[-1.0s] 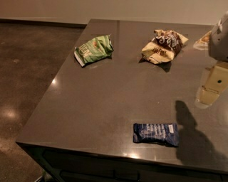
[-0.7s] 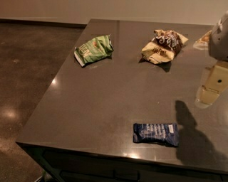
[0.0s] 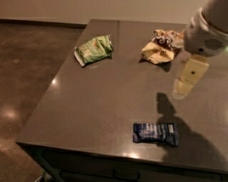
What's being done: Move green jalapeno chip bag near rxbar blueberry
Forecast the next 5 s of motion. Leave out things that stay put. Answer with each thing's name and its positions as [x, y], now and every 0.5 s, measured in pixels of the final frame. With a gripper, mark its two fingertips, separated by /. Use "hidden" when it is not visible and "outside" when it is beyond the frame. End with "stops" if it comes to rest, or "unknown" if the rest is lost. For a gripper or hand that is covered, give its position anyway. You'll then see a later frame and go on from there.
robot gripper with beige fingers: [178, 96]/[173, 44] [152, 87]/[151, 40] [128, 79]/[134, 36] [120, 74]/[123, 33] [116, 68]/[117, 32] [112, 65]/[112, 31] [107, 63]/[107, 31] [103, 65]/[101, 33] [100, 65]/[97, 34] [99, 63]/[97, 38] [102, 59]/[99, 48]

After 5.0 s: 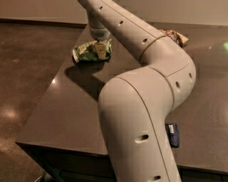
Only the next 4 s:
green jalapeno chip bag: [92, 51] [99, 52] [105, 54] [113, 58] [125, 70] [134, 82] [142, 90] [151, 96] [154, 103]
robot gripper with beige fingers: [102, 59]/[99, 48] [109, 58]/[107, 49] [117, 58]/[115, 50] [126, 62]/[125, 54] [141, 74]/[138, 64] [151, 84]/[147, 73] [160, 90]/[155, 80] [169, 96]/[161, 79] [177, 104]/[157, 69]

